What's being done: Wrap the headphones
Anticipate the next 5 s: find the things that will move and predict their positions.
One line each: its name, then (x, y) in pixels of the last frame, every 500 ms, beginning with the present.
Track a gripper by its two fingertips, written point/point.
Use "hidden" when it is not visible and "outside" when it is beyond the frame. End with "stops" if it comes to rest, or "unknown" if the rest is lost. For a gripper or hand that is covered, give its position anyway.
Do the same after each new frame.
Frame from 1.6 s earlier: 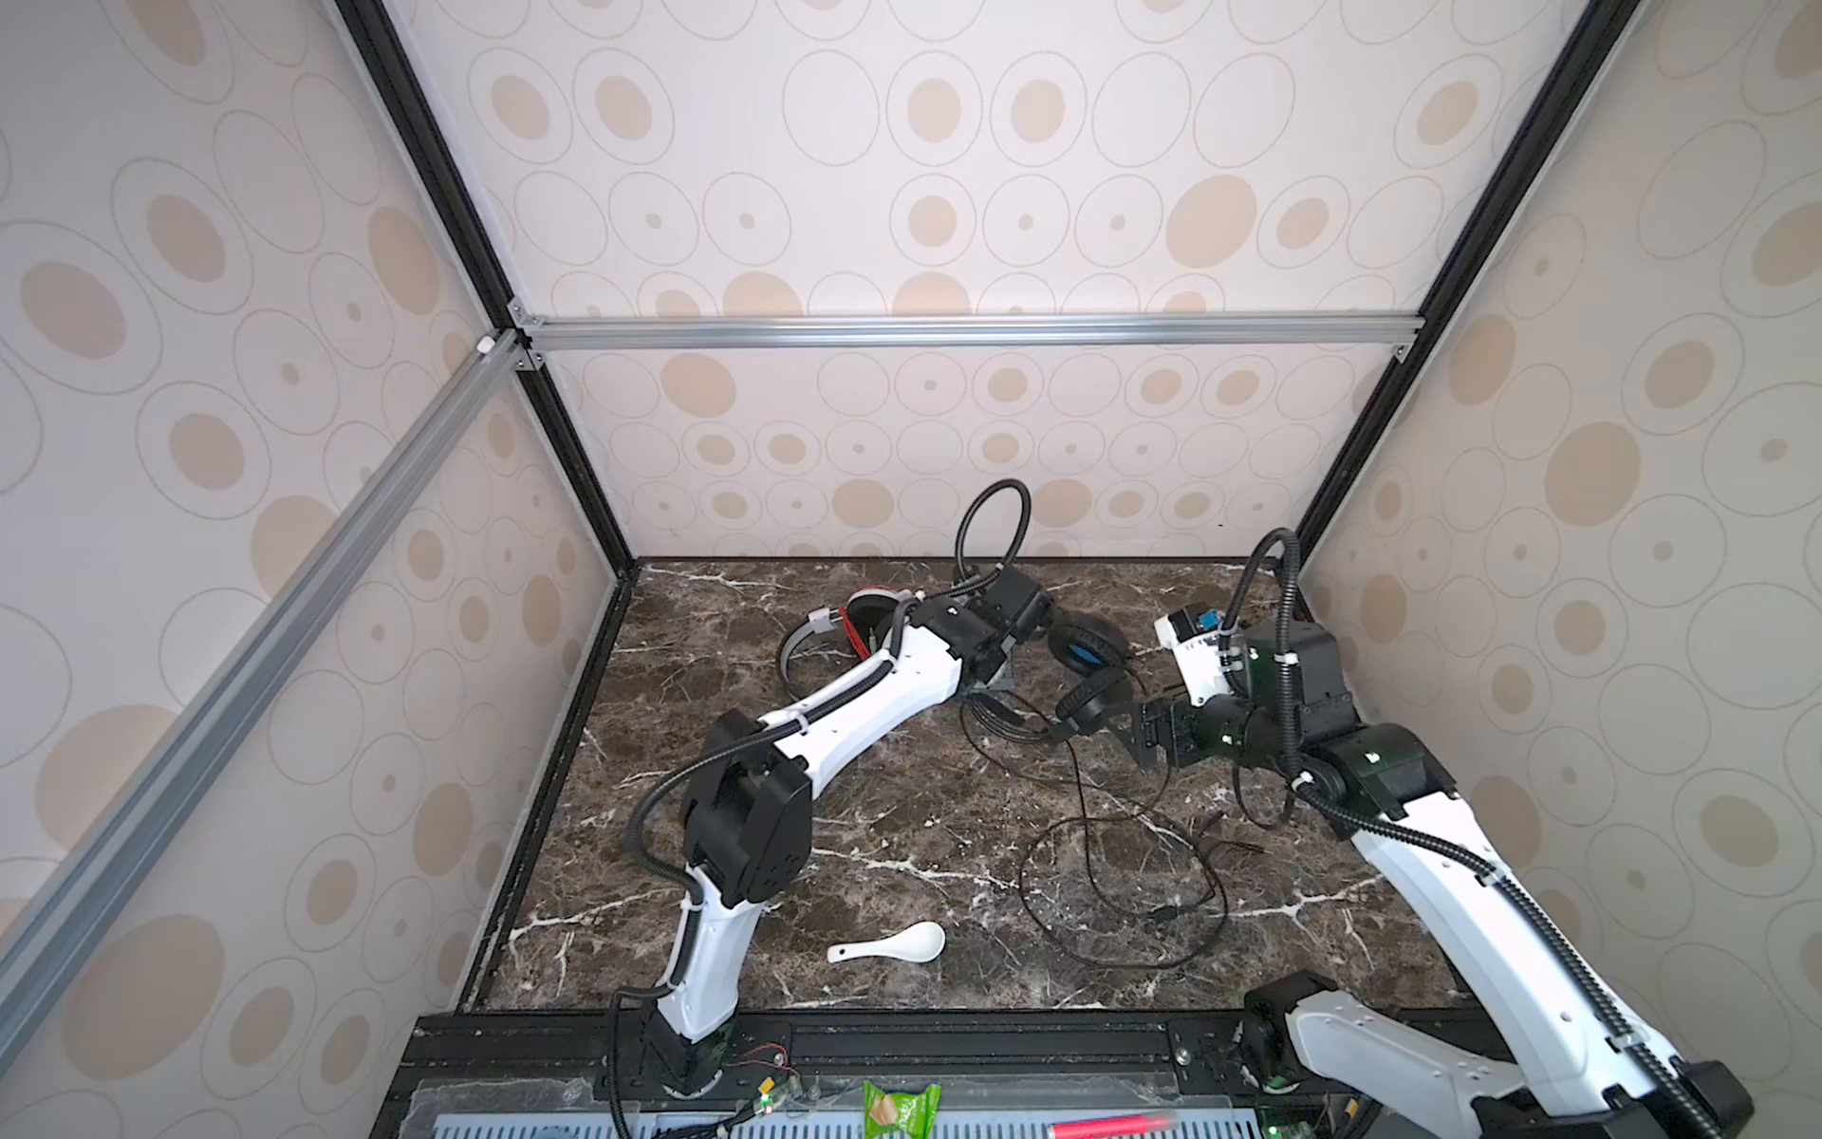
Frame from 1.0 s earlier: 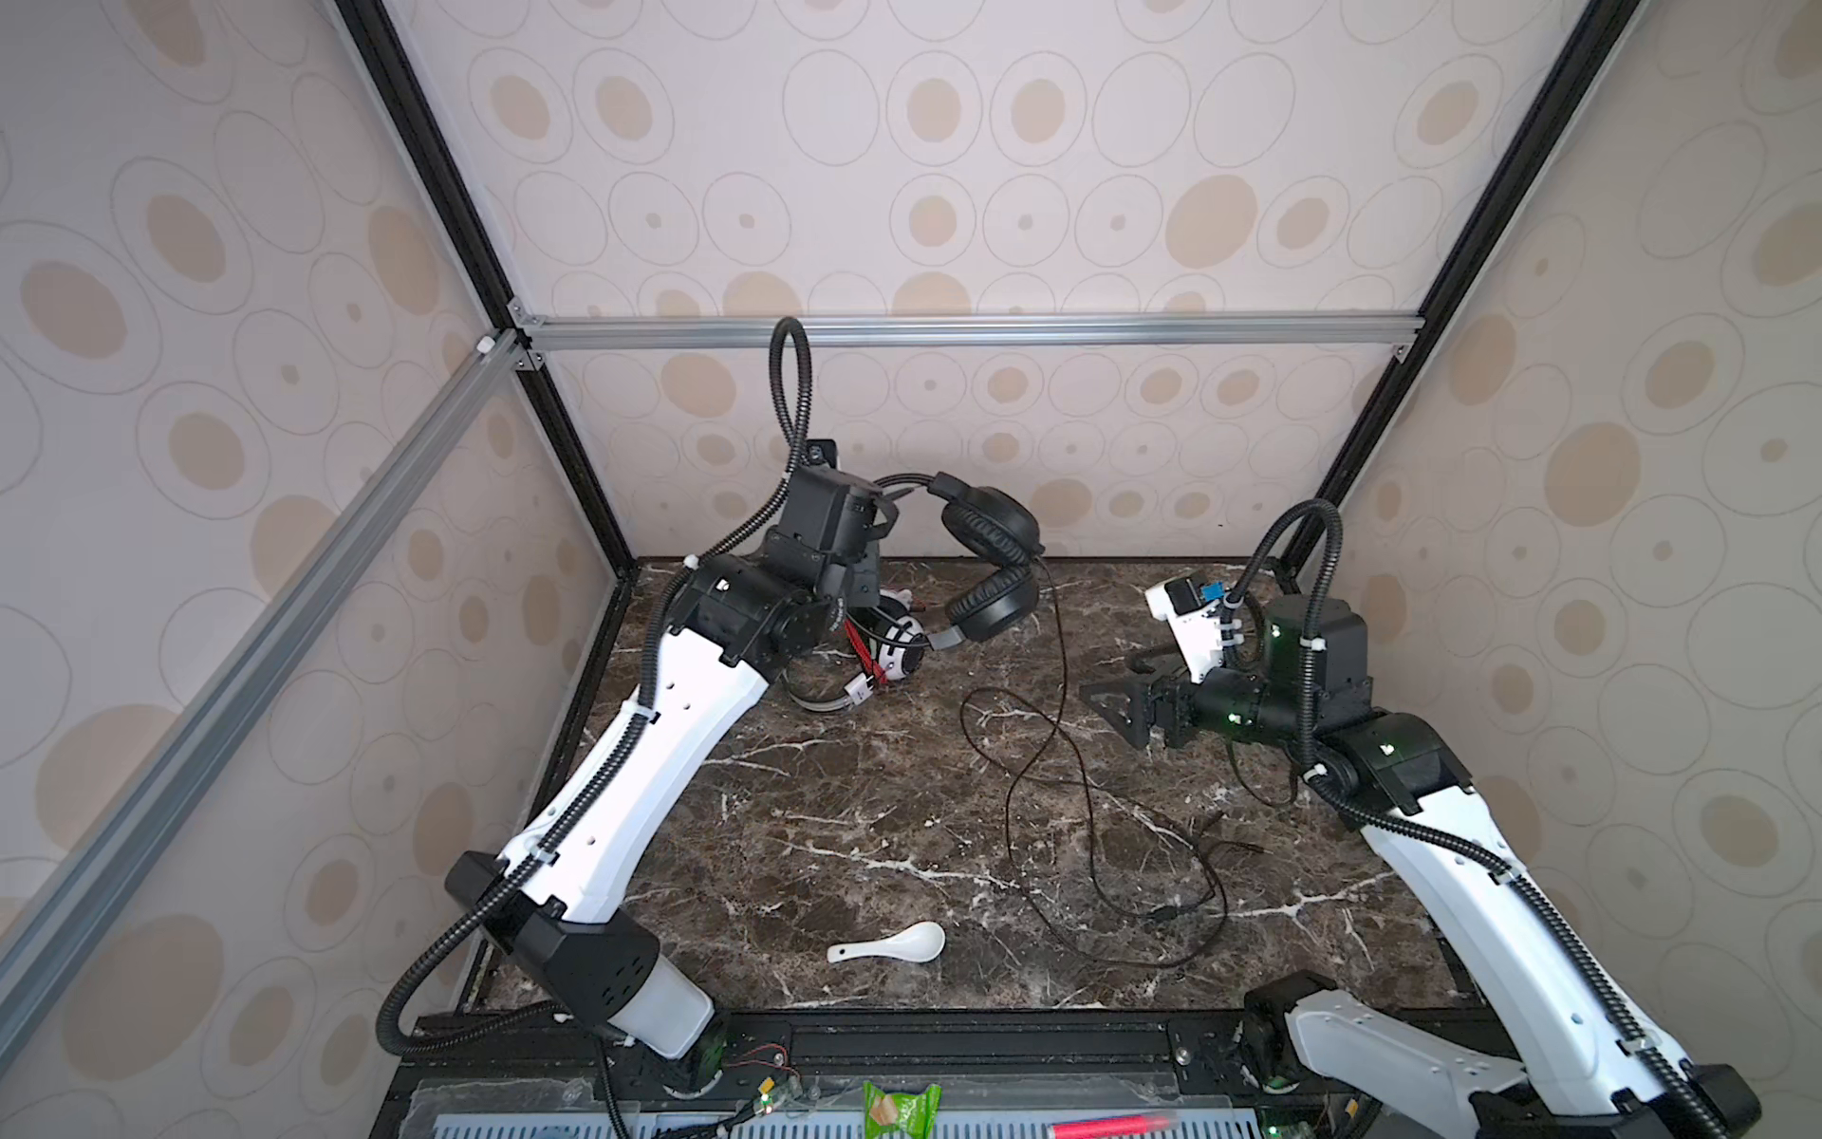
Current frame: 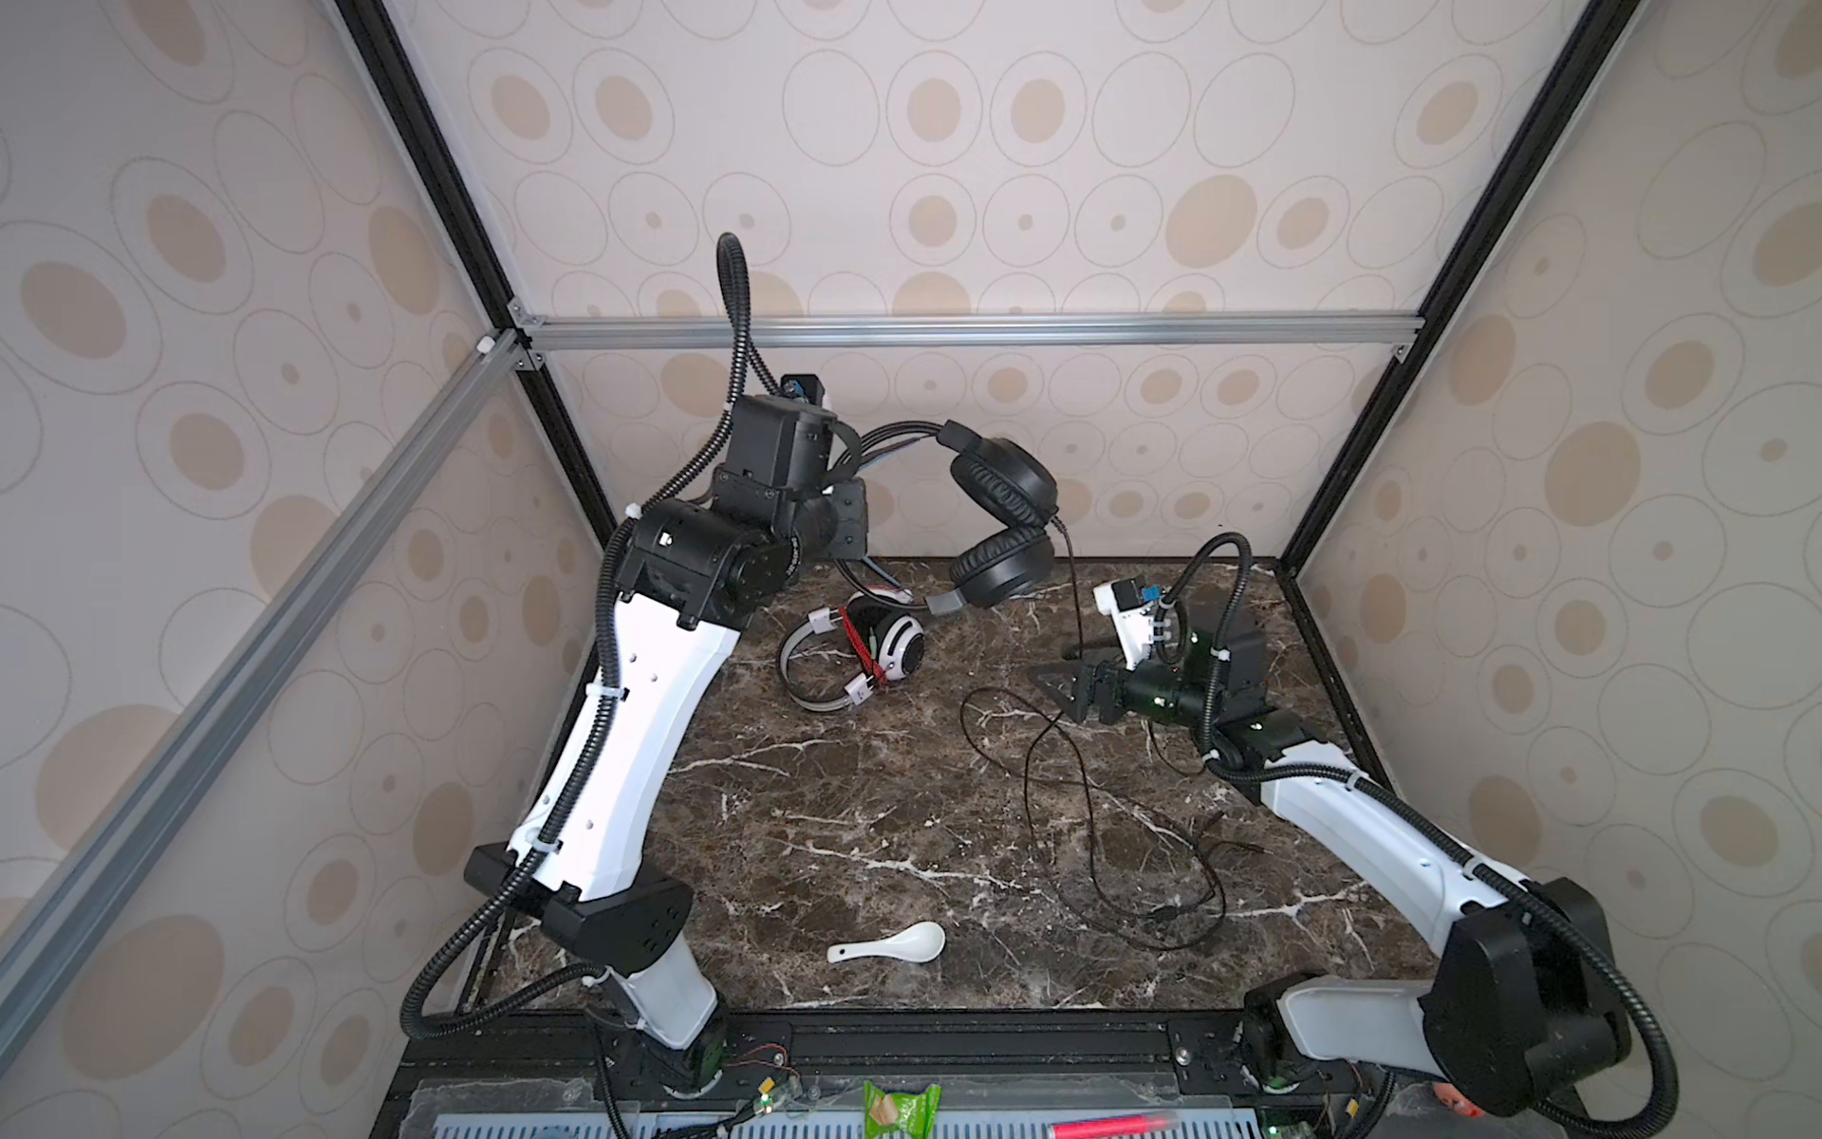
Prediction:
black and blue wired headphones: (962, 515) (940, 512) (929, 527) (963, 612) (996, 698) (1009, 702) (1021, 705) (1046, 658) (1081, 582) (1078, 497) (1048, 458)
left gripper: (851, 501)/(846, 515) (832, 500)/(827, 514) (825, 511)/(819, 525) (867, 574)/(860, 589) (908, 638)/(900, 652) (914, 642)/(904, 657) (921, 644)/(910, 658) (939, 587)/(928, 602) (961, 506)/(952, 523) (950, 456)/(942, 473) (929, 465)/(926, 482)
right gripper: (1045, 678)/(1062, 700) (1065, 668)/(1078, 683) (1077, 658)/(1086, 667) (1055, 645)/(1062, 654) (1033, 632)/(1039, 641) (1047, 620)/(1053, 628) (1065, 609)/(1070, 618) (1078, 635)/(1084, 644) (1072, 678)/(1077, 686) (1041, 691)/(1047, 700) (1030, 716)/(1036, 724)

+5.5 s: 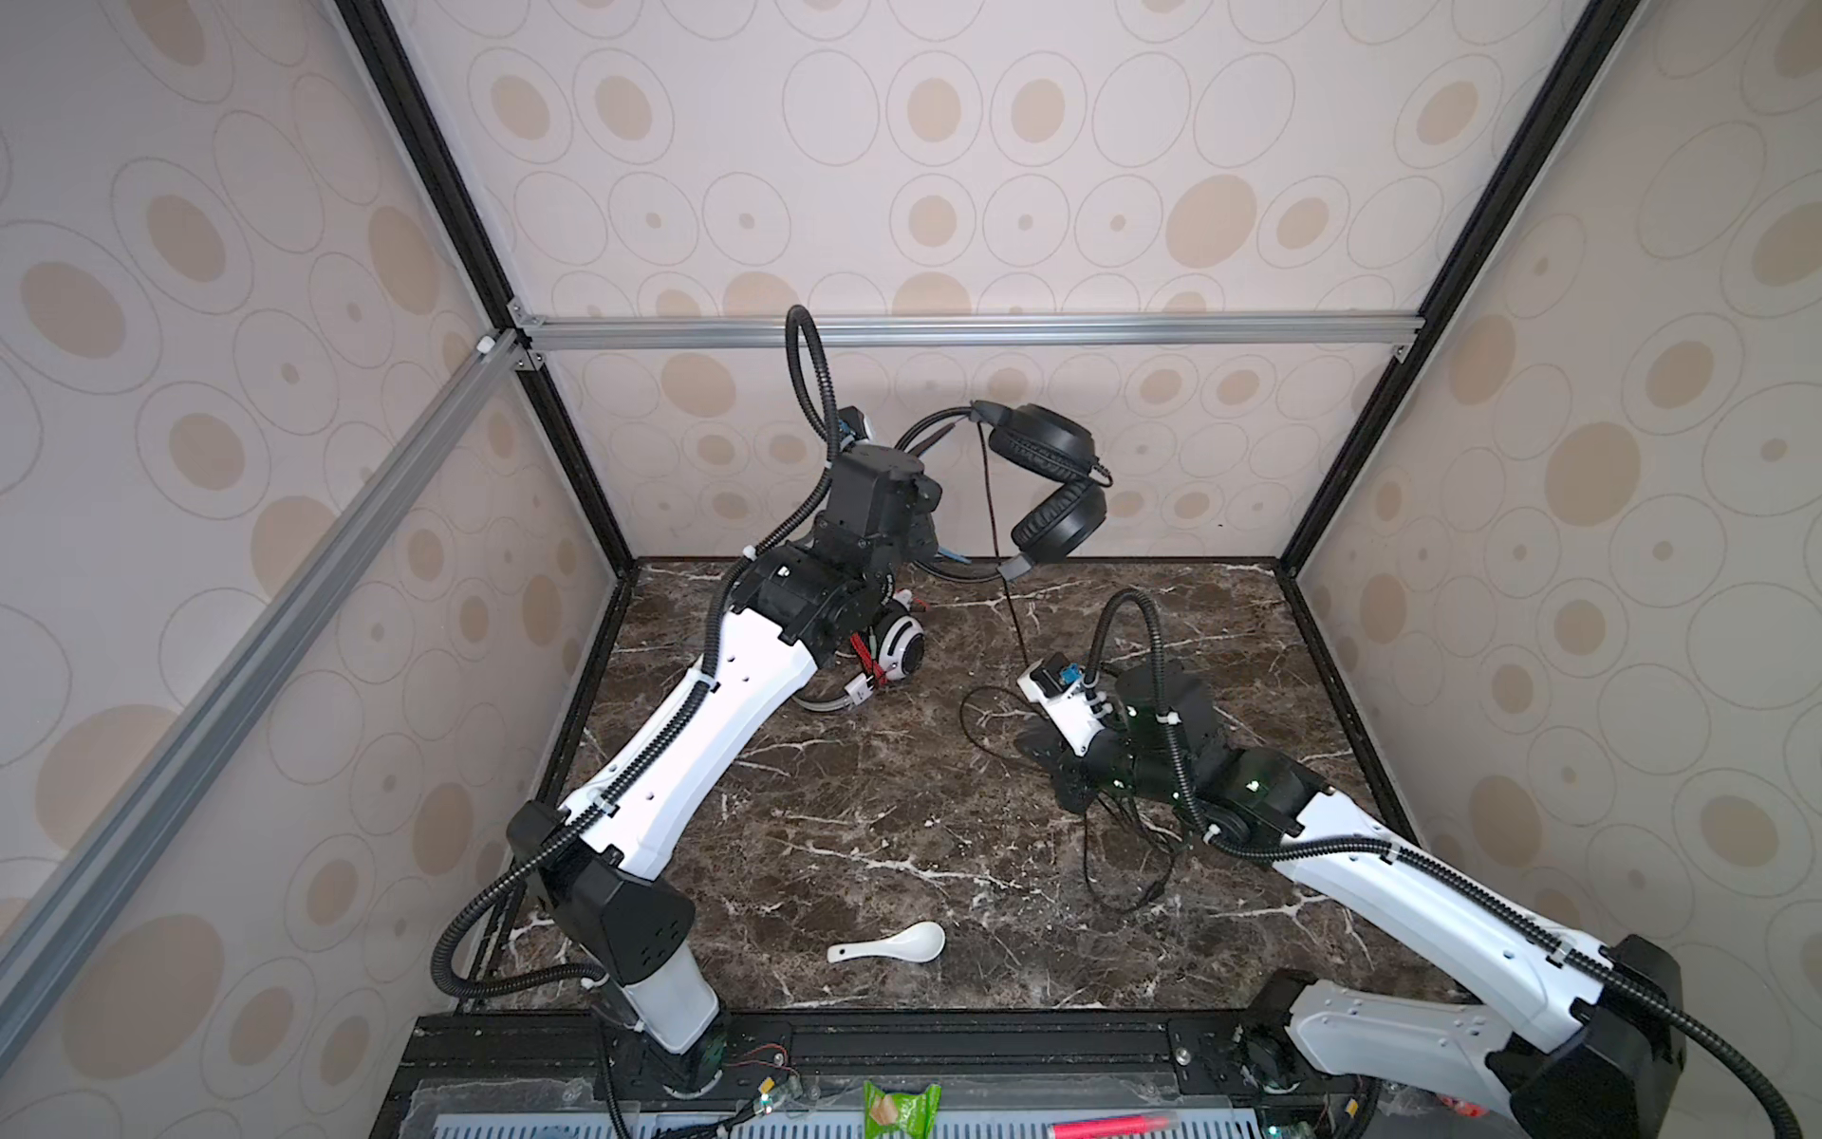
black and blue wired headphones: (1016, 487) (1007, 549) (1016, 613) (1018, 649) (1016, 678) (1015, 698) (1016, 720) (1042, 726) (1076, 678) (1112, 642) (1134, 609)
left gripper: (922, 504)/(920, 518) (927, 549)/(924, 563) (944, 599)/(939, 613) (950, 619)/(944, 633) (947, 631)/(940, 645) (941, 647)/(934, 662) (942, 663)/(934, 678) (959, 669)/(948, 683) (965, 624)/(954, 638) (986, 580)/(975, 595) (1001, 542)/(992, 558)
right gripper: (1019, 738)/(1025, 746) (1015, 709)/(1020, 718) (1002, 683)/(1008, 691) (1009, 668)/(1015, 676) (1031, 654)/(1037, 663) (1055, 642)/(1060, 651) (1079, 626)/(1085, 635) (1090, 612)/(1096, 621) (1113, 607)/(1119, 615) (1105, 623)/(1111, 632) (1088, 640)/(1093, 649)

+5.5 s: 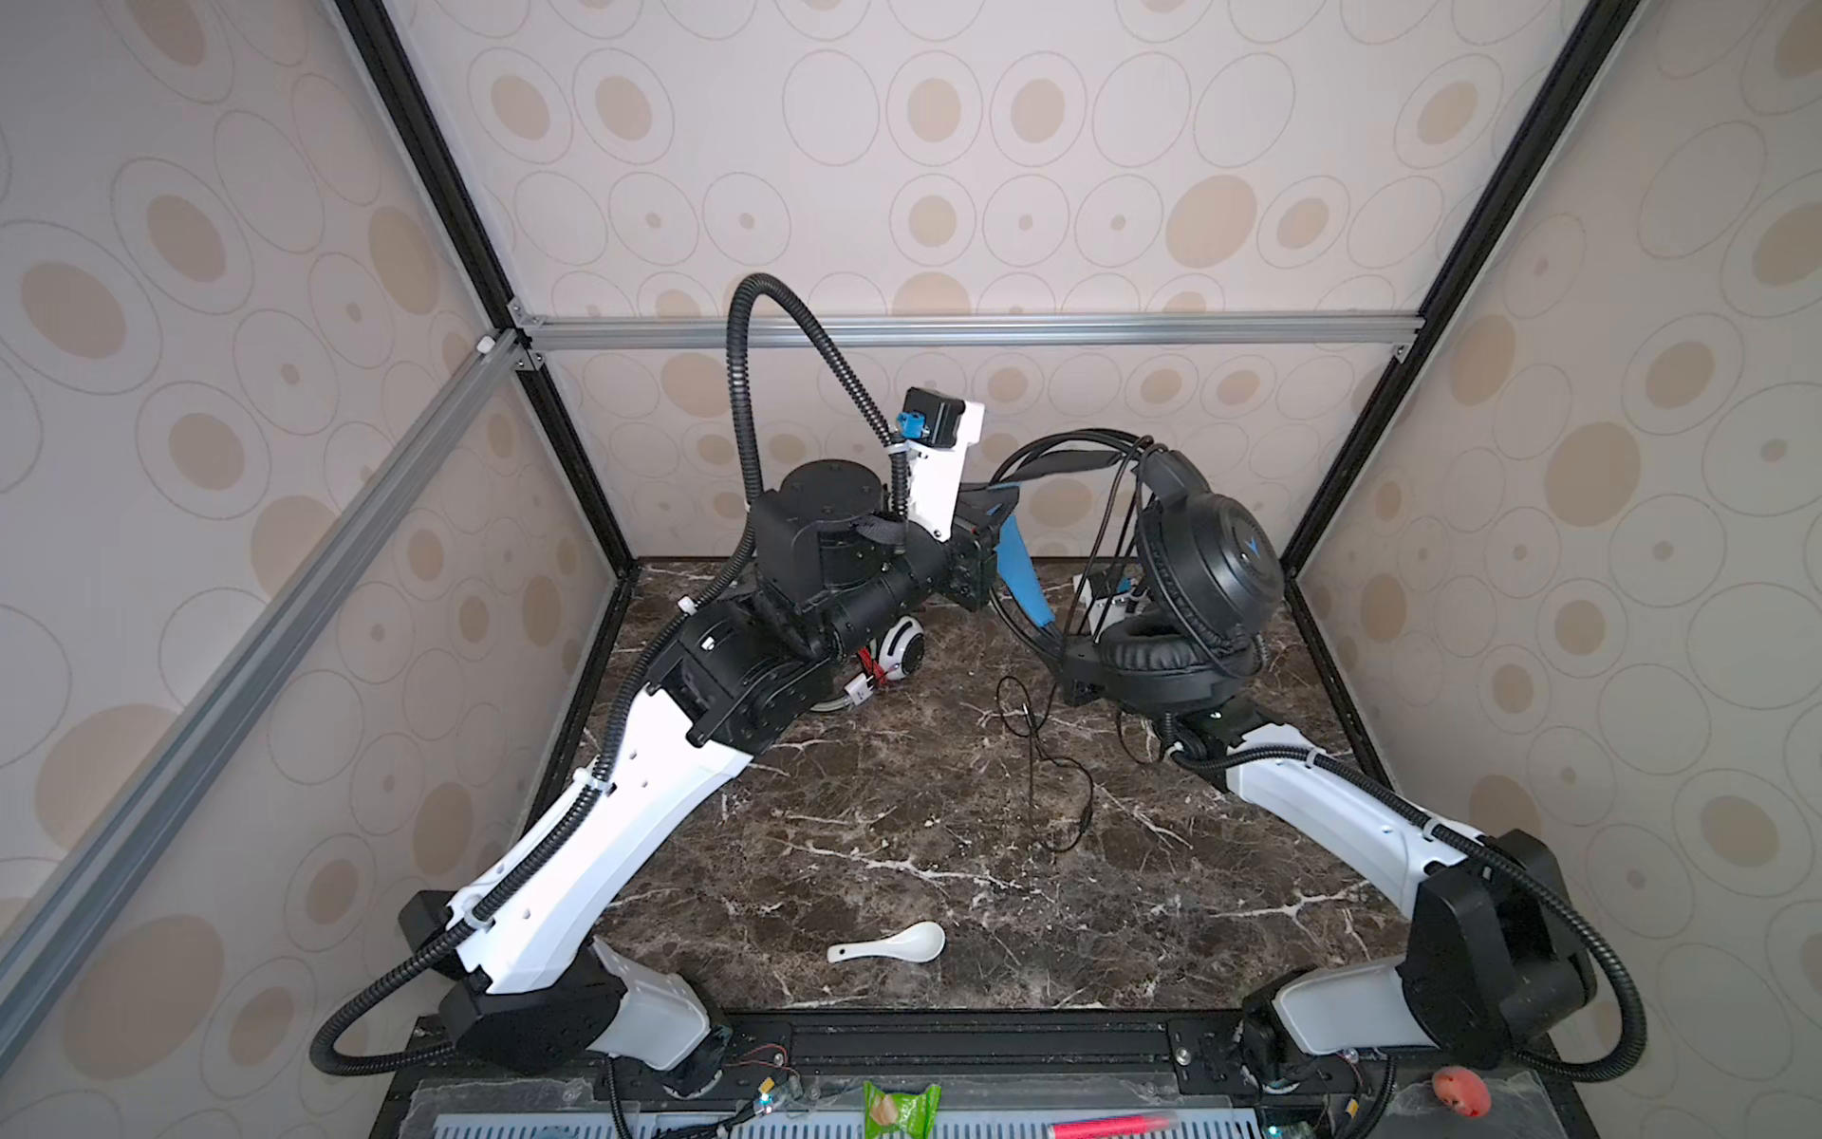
black and blue wired headphones: (1156, 575) (1149, 524) (1136, 478) (1089, 469) (1041, 508) (1034, 566) (1028, 617) (1028, 642) (1026, 667) (1025, 693) (1036, 709)
left gripper: (1016, 504)/(1008, 521) (1008, 500)/(1001, 517) (1005, 489)/(999, 506) (977, 493)/(973, 508) (949, 518)/(946, 532) (959, 556)/(955, 570) (966, 589)/(960, 604) (957, 604)/(952, 618) (949, 618)/(944, 632) (950, 639)/(942, 653) (958, 653)/(947, 667)
right gripper: (1070, 658)/(1076, 666) (1043, 675)/(1048, 683) (1030, 701)/(1035, 710) (1022, 726)/(1028, 735) (1003, 730)/(1009, 738) (1017, 701)/(1022, 709) (1030, 675)/(1036, 683) (1041, 658)/(1046, 667) (1053, 646)/(1059, 654) (1081, 628)/(1089, 636) (1122, 601)/(1142, 646)

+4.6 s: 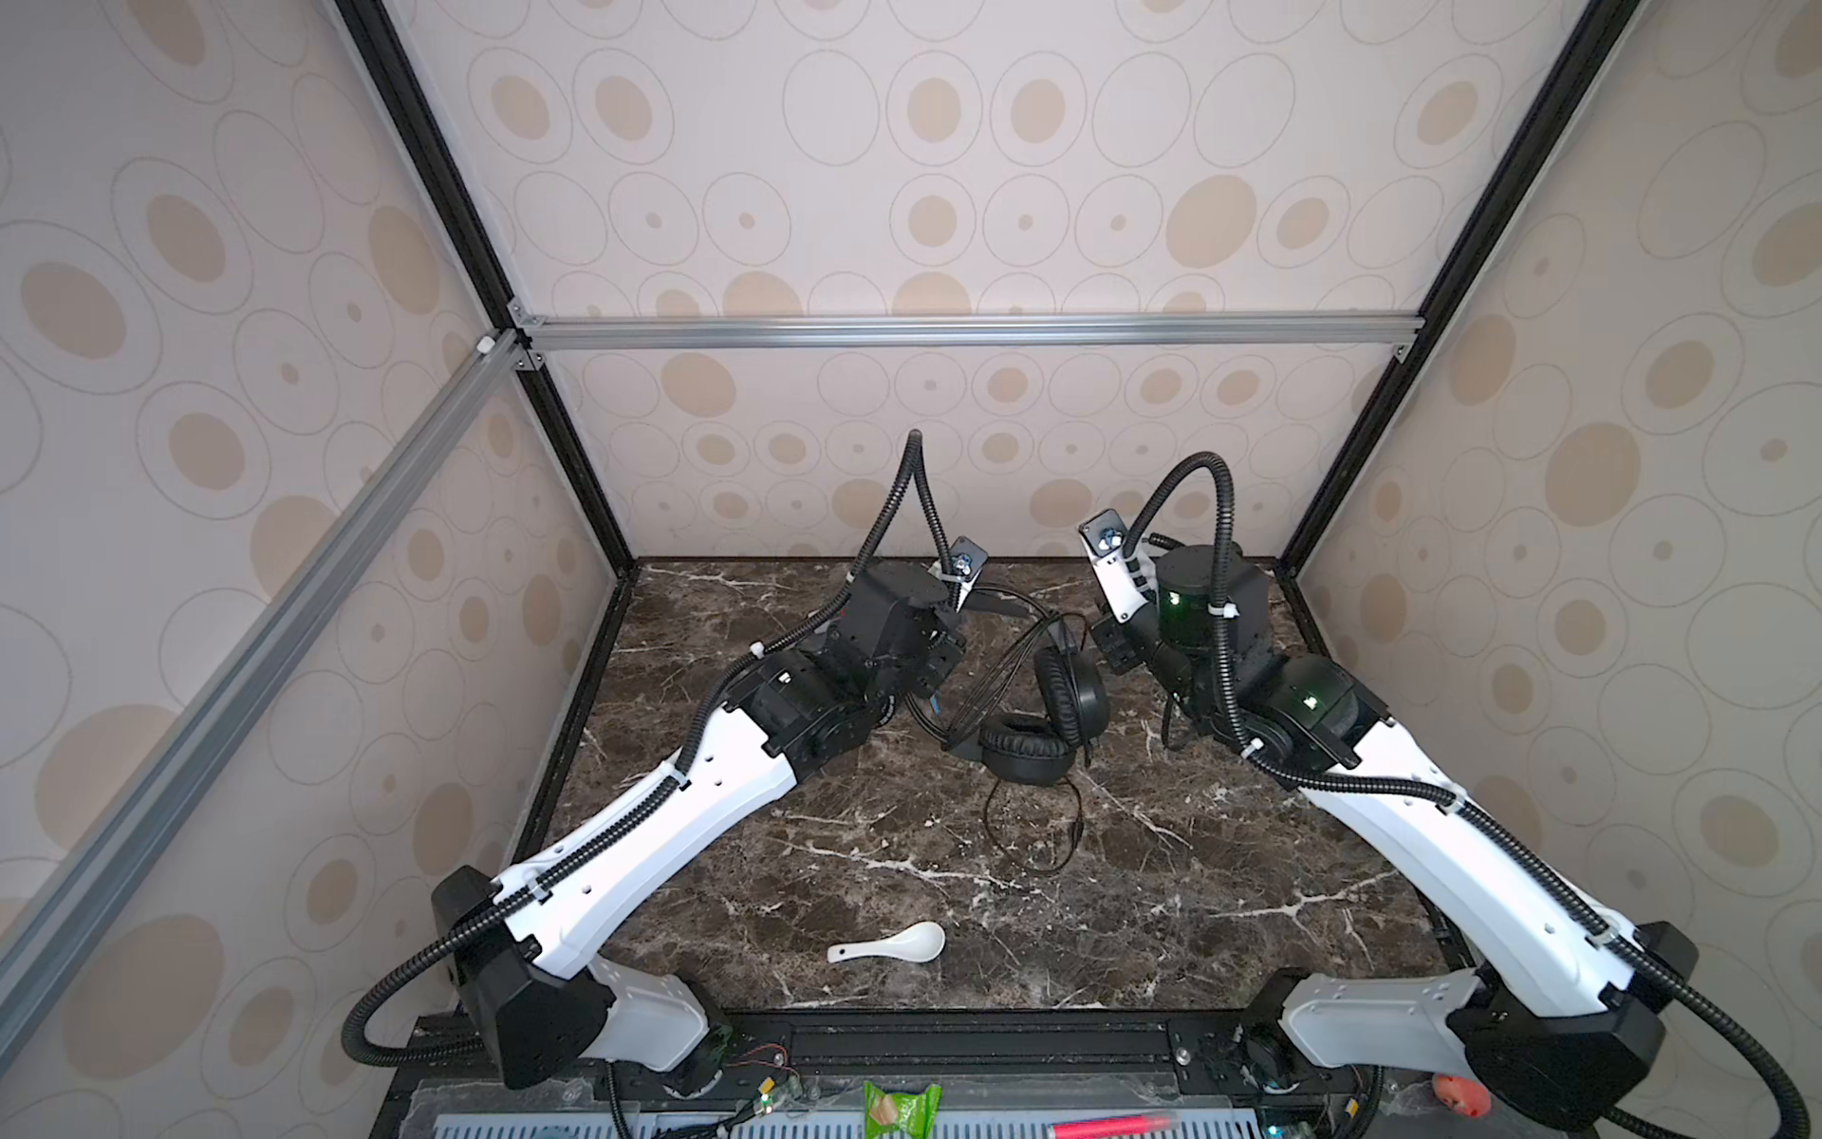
black and blue wired headphones: (1025, 698) (1039, 712) (1061, 671) (1083, 633) (1102, 611) (1116, 586) (1122, 557) (1128, 527) (1135, 527) (1154, 539) (1185, 554)
left gripper: (951, 644)/(942, 658) (959, 655)/(948, 669) (961, 625)/(950, 639) (965, 595)/(954, 610) (981, 569)/(970, 583) (994, 547)/(983, 561) (1001, 532)/(992, 548) (1008, 518)/(1001, 535) (1011, 530)/(1007, 547) (1030, 532)/(1025, 550) (1066, 525)/(1060, 542)
right gripper: (1088, 624)/(1096, 632) (1130, 595)/(1153, 649) (1132, 633)/(1151, 679) (1129, 669)/(1145, 706) (1108, 694)/(1122, 719) (1089, 712)/(1099, 728) (1070, 719)/(1079, 732) (1052, 726)/(1059, 736) (1046, 736)/(1052, 744) (1067, 721)/(1072, 730) (1116, 685)/(1121, 694)

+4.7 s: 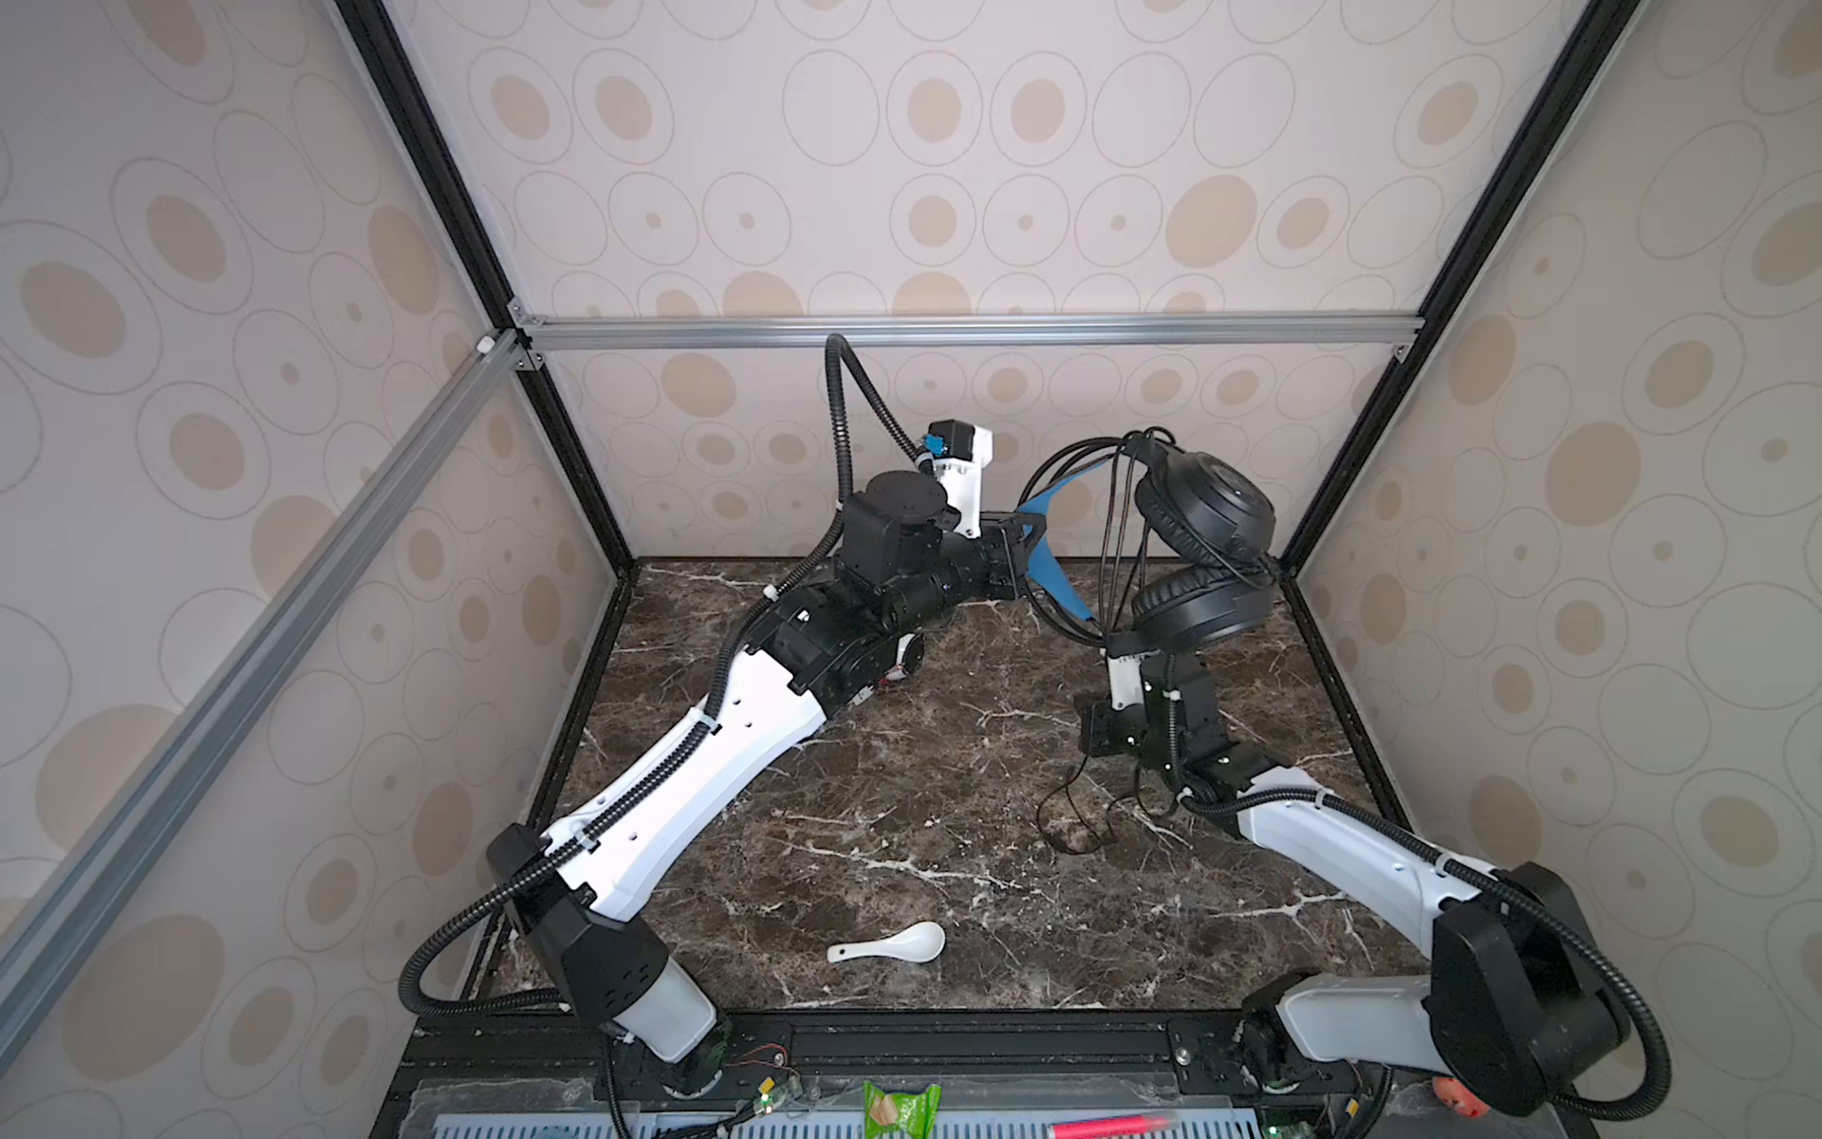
black and blue wired headphones: (1164, 541) (1195, 559) (1182, 533) (1170, 507) (1162, 493) (1135, 477) (1086, 482) (1059, 544) (1051, 616) (1045, 656) (1039, 687)
left gripper: (1042, 527)/(1036, 544) (1078, 523)/(1072, 540) (1060, 508)/(1054, 525) (1042, 493)/(1036, 510) (1036, 487)/(1032, 504) (1013, 489)/(1010, 506) (980, 508)/(978, 523) (978, 555)/(974, 569) (983, 604)/(978, 618) (976, 629)/(970, 643) (976, 650)/(969, 664)
right gripper: (1079, 709)/(1085, 718) (1134, 673)/(1140, 681) (1102, 682)/(1108, 691) (1070, 692)/(1076, 700) (1040, 698)/(1046, 707) (1029, 714)/(1035, 723) (1037, 728)/(1043, 737) (1052, 719)/(1058, 728) (1064, 697)/(1070, 706) (1071, 675)/(1076, 683) (1078, 653)/(1084, 661)

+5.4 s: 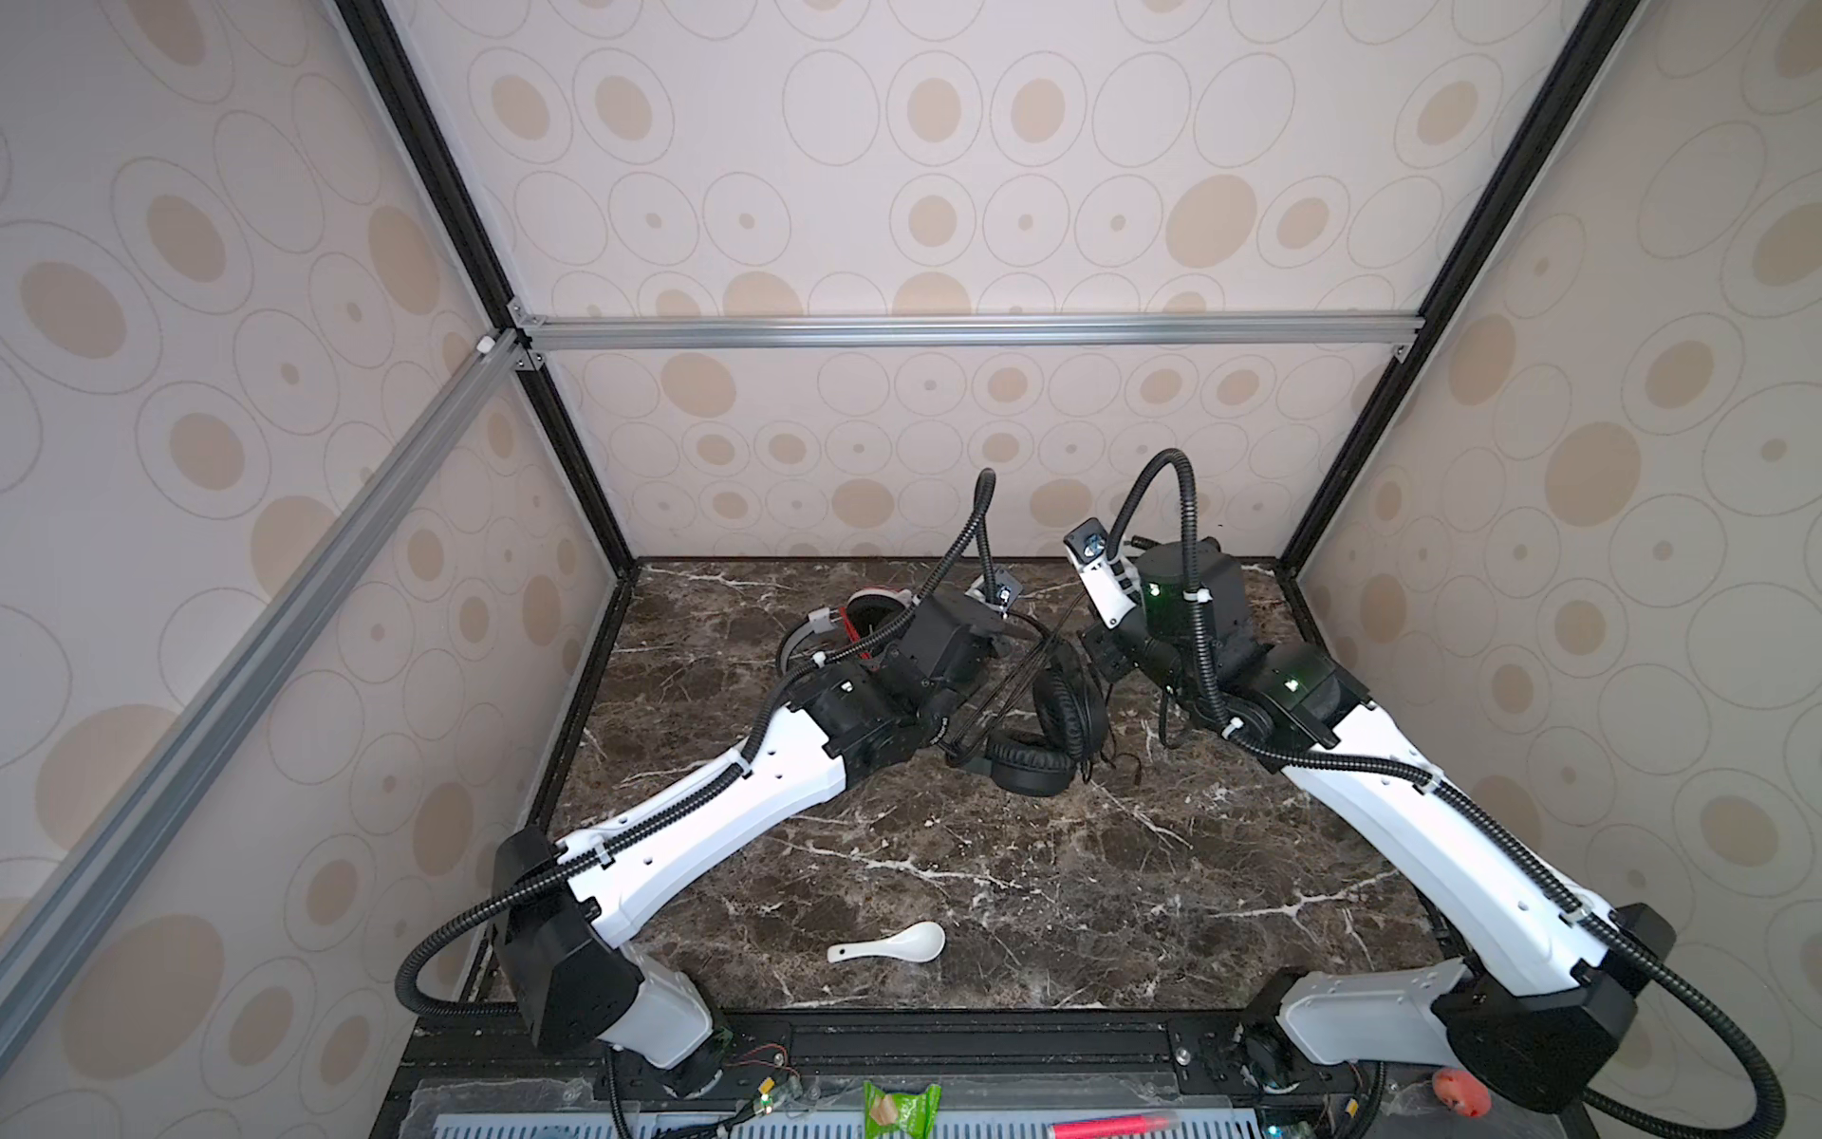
black and blue wired headphones: (1033, 712) (1051, 719) (1051, 726) (1074, 709) (1099, 682) (1116, 661) (1123, 639) (1129, 621) (1131, 618) (1133, 613) (1133, 601)
left gripper: (976, 666)/(968, 681) (978, 667)/(969, 681) (985, 669)/(974, 683) (991, 656)/(979, 670) (992, 633)/(980, 648) (994, 612)/(982, 626) (994, 589)/(982, 604) (997, 570)/(986, 584) stops
right gripper: (1085, 635)/(1090, 644) (1100, 622)/(1105, 631) (1104, 644)/(1110, 652) (1118, 664)/(1124, 673) (1130, 686)/(1135, 694) (1127, 709)/(1133, 718) (1102, 730)/(1112, 747) (1088, 743)/(1105, 774) (1112, 724)/(1134, 763) (1133, 692)/(1153, 729) (1127, 692)/(1147, 729)

